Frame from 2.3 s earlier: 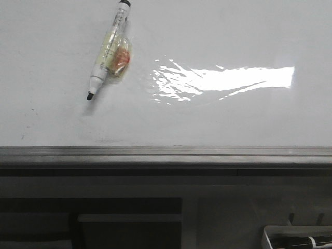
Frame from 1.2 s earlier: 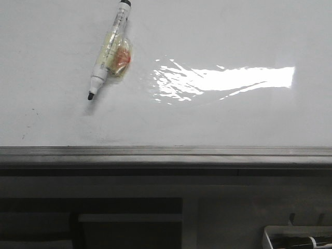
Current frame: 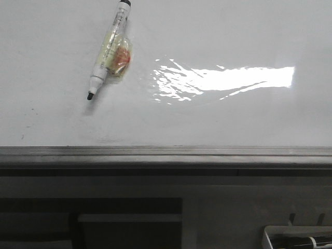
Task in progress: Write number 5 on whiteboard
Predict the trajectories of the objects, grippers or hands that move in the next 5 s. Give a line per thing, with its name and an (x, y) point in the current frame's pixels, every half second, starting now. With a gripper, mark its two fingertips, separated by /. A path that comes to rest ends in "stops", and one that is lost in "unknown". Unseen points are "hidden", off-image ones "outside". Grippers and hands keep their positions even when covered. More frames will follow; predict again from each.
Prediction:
white marker with taped red magnet: (110, 51) (110, 51) (110, 51) (109, 55) (96, 54) (92, 35) (112, 33) (123, 37) (139, 41) (170, 24) (201, 7)
robot's left gripper: outside (46, 56)/(71, 49) (88, 82)/(114, 80) (101, 88)/(107, 88) (50, 91)/(52, 96) (50, 79)/(49, 87) (74, 72)/(71, 81) (83, 87)/(80, 97) (94, 64)/(93, 78) outside outside

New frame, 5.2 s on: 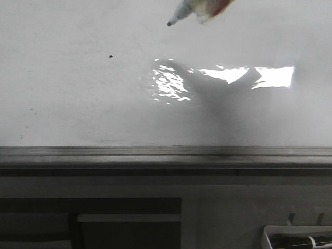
white marker with taped red magnet: (214, 0) (211, 29) (216, 39) (227, 55) (172, 101) (208, 24) (211, 32) (218, 31) (225, 30) (229, 26) (164, 12)
robot's right gripper: outside (225, 1)/outside (209, 31)/(218, 30) (240, 29)/(249, 27) (182, 61)/(192, 60) outside (220, 5)/(229, 4) (210, 15)/(219, 14) (224, 12)/(234, 11) (261, 8)/(271, 7) outside

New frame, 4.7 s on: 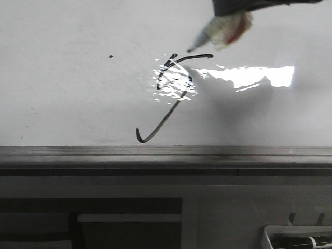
white marker with taped red magnet: (230, 23) (120, 4) (113, 14) (108, 20) (106, 18) (107, 15) (90, 22) (78, 45) (91, 53) (105, 52) (105, 55)
robot's left gripper: outside (52, 18)/(55, 31) (91, 61)/(94, 76) (87, 77)/(87, 83) (93, 62)/(95, 76) (93, 69)/(93, 75) (95, 69)/(98, 72) (68, 95)/(74, 94) (98, 92)/(104, 90) (108, 99)/(115, 97) (106, 101)/(127, 94)

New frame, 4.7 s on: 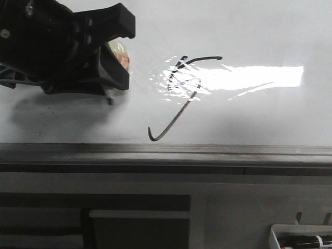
white marker with taped red magnet: (108, 53) (103, 55) (98, 57) (94, 58) (94, 58) (99, 57) (96, 57) (93, 58) (93, 58) (86, 58) (88, 58)
robot's left gripper: (106, 101)/(122, 96) (105, 102)/(138, 89) (18, 11)/outside outside outside outside stops

